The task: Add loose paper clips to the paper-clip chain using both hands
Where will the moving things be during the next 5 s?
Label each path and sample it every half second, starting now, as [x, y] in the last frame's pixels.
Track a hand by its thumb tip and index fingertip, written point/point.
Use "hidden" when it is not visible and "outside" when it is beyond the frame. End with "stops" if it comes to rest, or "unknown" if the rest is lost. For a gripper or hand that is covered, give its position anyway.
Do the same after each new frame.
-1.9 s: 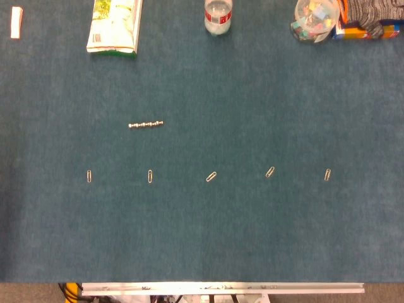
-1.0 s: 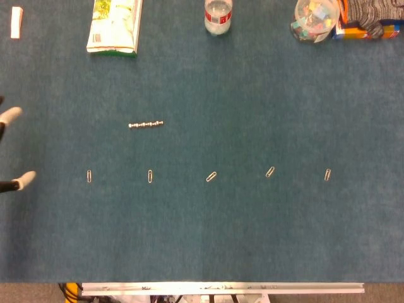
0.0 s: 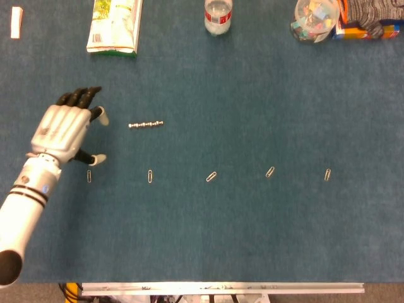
left robot hand: [105, 157]/[106, 124] [122, 145]/[124, 110] [135, 139]/[137, 108] [143, 137]/[142, 111] [148, 133]/[147, 114] [154, 130]/[152, 117] [157, 127]/[154, 117] [157, 127]/[154, 118] [155, 127]/[151, 119] [154, 127]/[149, 120] [150, 126]/[145, 120]

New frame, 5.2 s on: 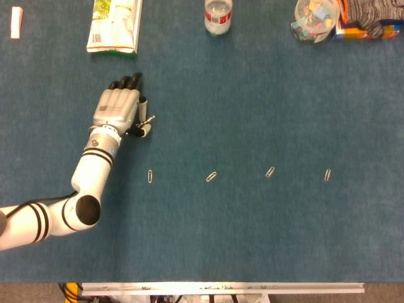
silver magnetic bead chain: [141, 124] [138, 125] [130, 123] [116, 125] [106, 151] [95, 166] [92, 176] [94, 178] [104, 174] [126, 163] [154, 150]
silver paper clip: hidden hidden hidden [89, 176] [89, 176] [89, 176] [89, 176] hidden hidden hidden [153, 143]
left robot hand: [149, 126]/[143, 121] [145, 126]/[138, 122] [135, 126]/[130, 122] [119, 129]/[112, 126] [109, 155]/[103, 152] [99, 169]/[92, 167] [96, 179]/[89, 177] [98, 181]/[91, 180] [108, 177]/[101, 176] [131, 166]/[124, 165] [159, 153]/[151, 151]

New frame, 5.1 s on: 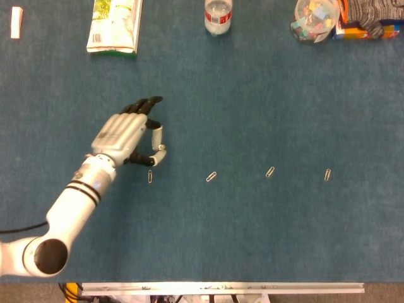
silver magnetic bead chain: [160, 148] [189, 142] [209, 134] [225, 128] [240, 123] [249, 118] stops
silver paper clip: [153, 143] [181, 136] [202, 128] [218, 122] [232, 125] [238, 131] stops
left robot hand: [164, 151]/[157, 148] [193, 145]/[186, 143] [214, 138]/[207, 135] [230, 132]/[223, 128] [238, 132]/[240, 111] [221, 137]/[235, 90] [157, 142]/[169, 92] [66, 152]/[71, 102] [10, 165]/[7, 117] outside outside

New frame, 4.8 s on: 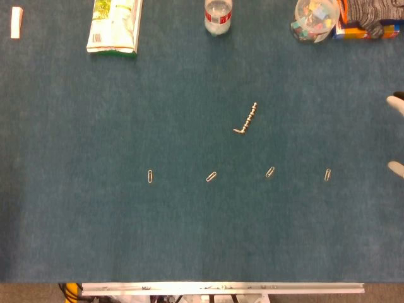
right robot hand: [389, 164]/[388, 99] [369, 148]/[350, 95] [328, 126]/[304, 95] [299, 117]/[276, 97] [278, 115]/[261, 100] [268, 112]/[250, 98] [261, 110]/[244, 99] [257, 110]/[243, 100] [256, 110]/[245, 103] [254, 111]/[244, 105] [254, 112]/[245, 107]

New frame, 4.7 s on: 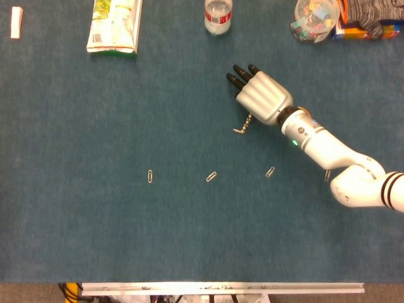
silver magnetic bead chain: [249, 118] [249, 118] [249, 118] [249, 118] [248, 118] [250, 118] [254, 118] [259, 119] [271, 129] [279, 150] [283, 159]
silver paper clip: [238, 131] [238, 131] [238, 131] [238, 131] [237, 130] [239, 131] [245, 129] [251, 128] [262, 136] [271, 157] [275, 168]
right robot hand: [254, 112]/[244, 106] [254, 113]/[245, 108] [254, 113]/[246, 109] [253, 114]/[247, 110] [253, 114]/[247, 110] [255, 113]/[248, 109] [259, 114]/[252, 111] [263, 117]/[256, 113] [275, 128]/[268, 124] [284, 149]/[277, 145] [287, 158]/[280, 154]

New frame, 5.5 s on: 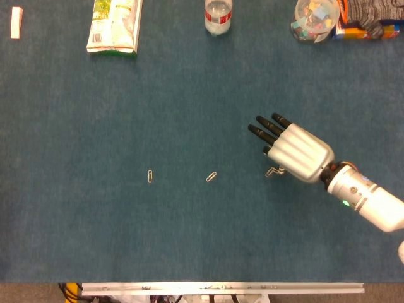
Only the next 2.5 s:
silver magnetic bead chain: [283, 162] [284, 159] [291, 153] [307, 141] [329, 126] [347, 115]
silver paper clip: [276, 171] [276, 168] [282, 161] [296, 149] [323, 133] [352, 122]
silver paper clip: [270, 172] [270, 170] [277, 163] [293, 149] [319, 132] [349, 120]
right robot hand: [288, 160]/[280, 157] [288, 157]/[281, 153] [296, 151]/[288, 147] [312, 142]/[304, 135] [342, 128]/[329, 103] [375, 115]/[355, 61]

